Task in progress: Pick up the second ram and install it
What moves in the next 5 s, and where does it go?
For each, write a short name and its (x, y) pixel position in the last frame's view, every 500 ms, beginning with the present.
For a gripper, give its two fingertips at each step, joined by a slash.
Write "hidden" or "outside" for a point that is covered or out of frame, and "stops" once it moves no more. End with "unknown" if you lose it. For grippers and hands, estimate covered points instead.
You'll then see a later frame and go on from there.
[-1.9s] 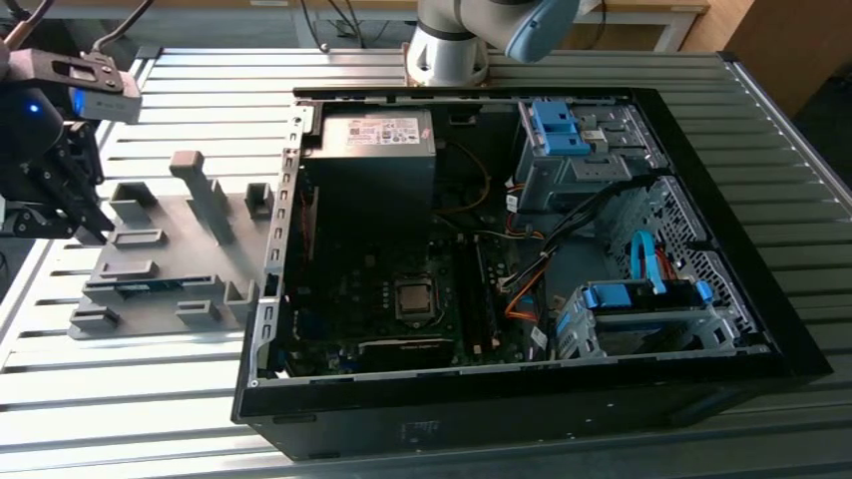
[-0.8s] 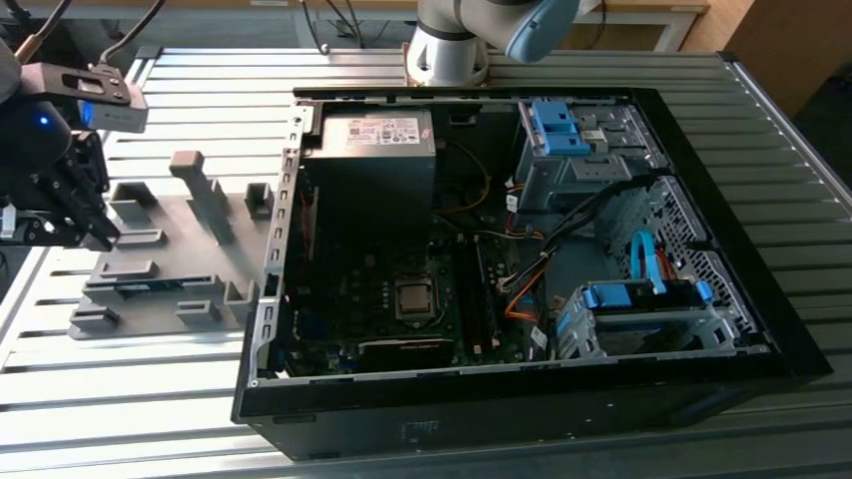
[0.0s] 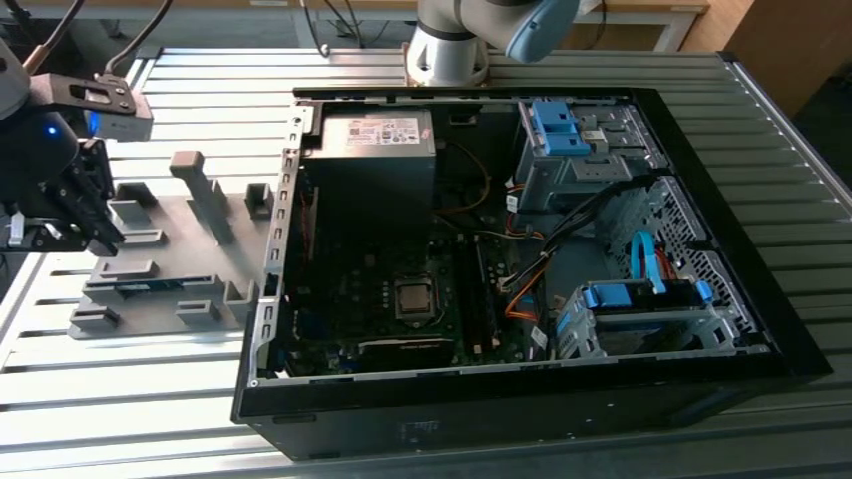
gripper: (115, 243)/(110, 255) (117, 245)/(112, 257) (119, 248)/(114, 260) (122, 251)/(117, 263) (126, 252)/(118, 269) (126, 254)/(118, 272) (128, 257)/(120, 274) (130, 259)/(123, 276) (132, 261)/(125, 278) stops

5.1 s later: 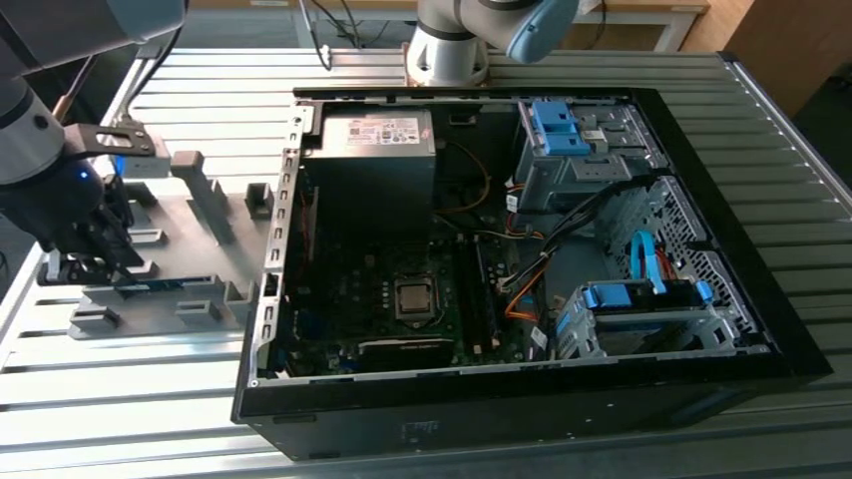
gripper: (135, 267)/(129, 284) (137, 269)/(131, 286) (139, 270)/(133, 287) (140, 272)/(135, 289) (142, 274)/(136, 291) (143, 275)/(138, 292) stops

